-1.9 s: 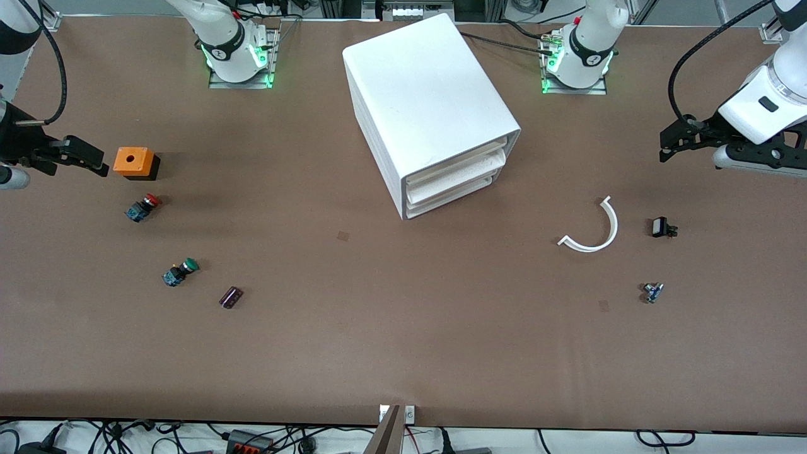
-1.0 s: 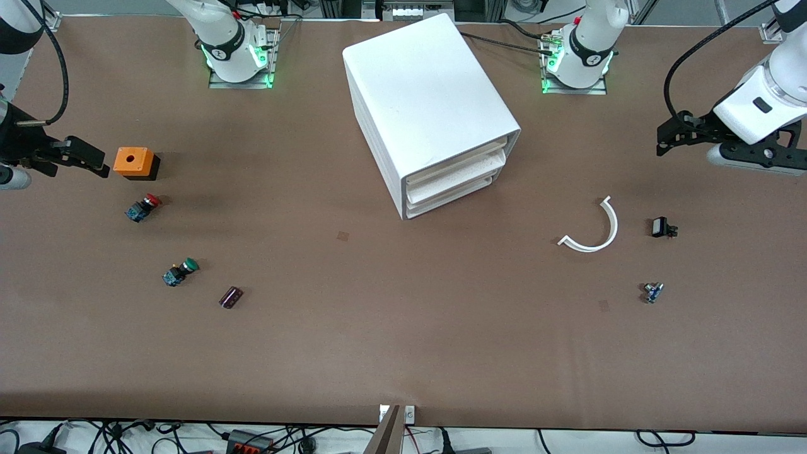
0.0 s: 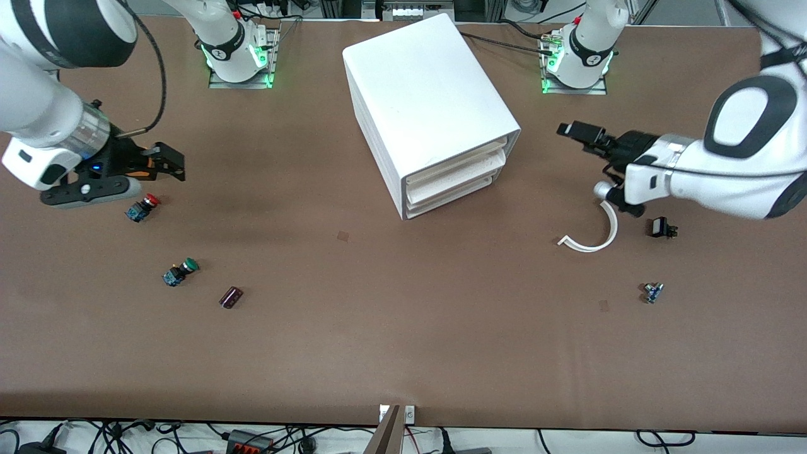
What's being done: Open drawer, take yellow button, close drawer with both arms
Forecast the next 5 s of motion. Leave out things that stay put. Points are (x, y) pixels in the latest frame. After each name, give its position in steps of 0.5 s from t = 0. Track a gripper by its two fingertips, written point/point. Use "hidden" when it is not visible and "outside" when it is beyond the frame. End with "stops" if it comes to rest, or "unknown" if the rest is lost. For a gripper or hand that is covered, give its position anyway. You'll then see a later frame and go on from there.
white top drawer: (435, 115) (435, 115) (435, 115) (435, 115) (438, 121) (454, 150) (470, 179) stops
yellow push button: hidden hidden hidden hidden hidden (462, 176) (479, 206) stops
robot's left gripper: (559, 130)/(582, 146) (516, 165)/(522, 184) (488, 158)/(489, 171) (478, 149)/(478, 160) (476, 151)/(476, 155) (499, 188)/(499, 192) (516, 214)/(517, 220) (540, 211)/(546, 231) (597, 212)/(623, 237) (675, 230)/(720, 256) (682, 235)/(735, 254)
robot's right gripper: (135, 185)/(181, 178) (191, 199)/(235, 185) (228, 202)/(270, 185) (297, 197)/(339, 174) (335, 205)/(377, 184) (395, 189)/(437, 170) (421, 203)/(463, 183) (447, 203)/(486, 183) (457, 216)/(494, 195) (456, 221)/(491, 202) (463, 221)/(493, 205)

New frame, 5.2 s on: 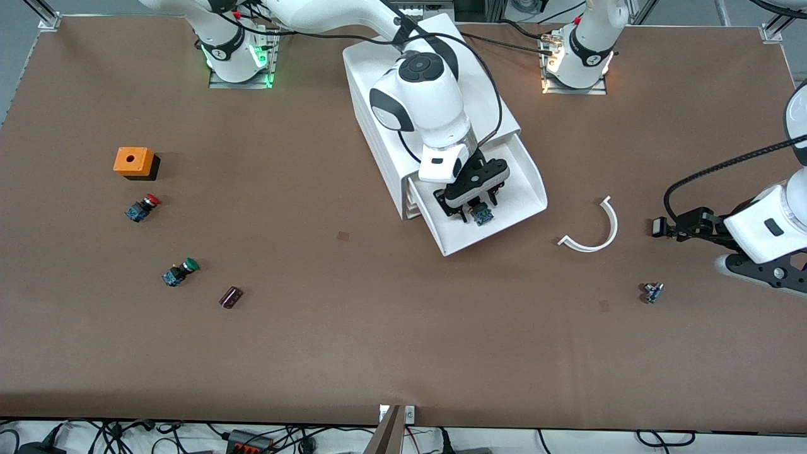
white top drawer: (470, 179) (470, 179) (470, 179) (470, 179) (470, 179) (470, 179) (470, 179) (467, 173) (449, 141) (435, 115) (435, 115)
yellow push button: (478, 207) (478, 208) (477, 211) (461, 217) (411, 231) hidden hidden hidden hidden hidden hidden
robot's left gripper: (679, 237)/(733, 251) (673, 239)/(724, 247) (672, 239)/(724, 247) (671, 240)/(723, 246) (655, 242)/(705, 238) (568, 264)/(607, 251) (522, 266)/(557, 256) (483, 240)/(515, 225) (463, 201)/(498, 189) (455, 183)/(491, 173) (451, 173)/(487, 165)
robot's right gripper: (465, 221)/(493, 205) (472, 219)/(489, 209) (470, 222)/(486, 213) (464, 221)/(481, 212) (389, 237)/(409, 232) (309, 253)/(328, 252) (257, 262)/(274, 261) (248, 250)/(263, 247) (252, 245)/(267, 241) (252, 246)/(270, 242) (229, 251)/(265, 243)

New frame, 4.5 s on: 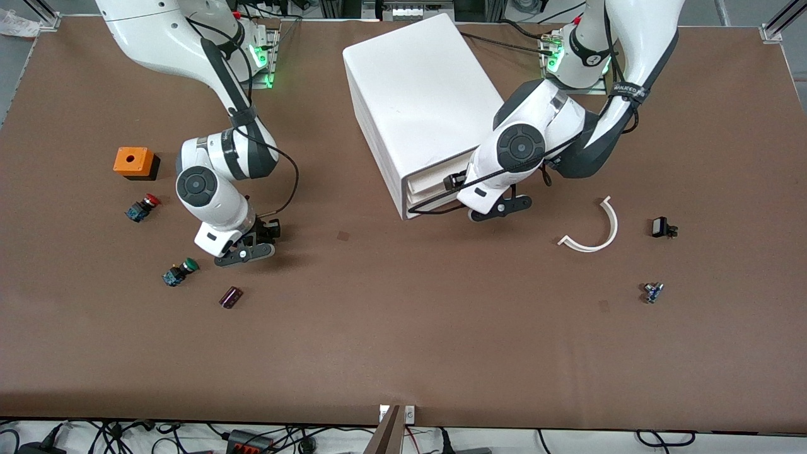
robot's left gripper: (455, 183)/(491, 173) (451, 174)/(487, 165) (473, 193)/(510, 183) (570, 222)/(614, 217) (665, 202)/(714, 205) (668, 184)/(717, 186) (664, 167)/(713, 172) (666, 166)/(716, 172) (662, 164)/(712, 170) stops
robot's right gripper: (252, 246)/(270, 242) (230, 251)/(266, 243) (186, 256)/(228, 249) (130, 253)/(175, 250) (69, 231)/(118, 233) (44, 214)/(94, 216) (13, 202)/(64, 206) (26, 186)/(78, 189) (39, 168)/(88, 171) (48, 161)/(96, 163) (48, 155)/(96, 157)

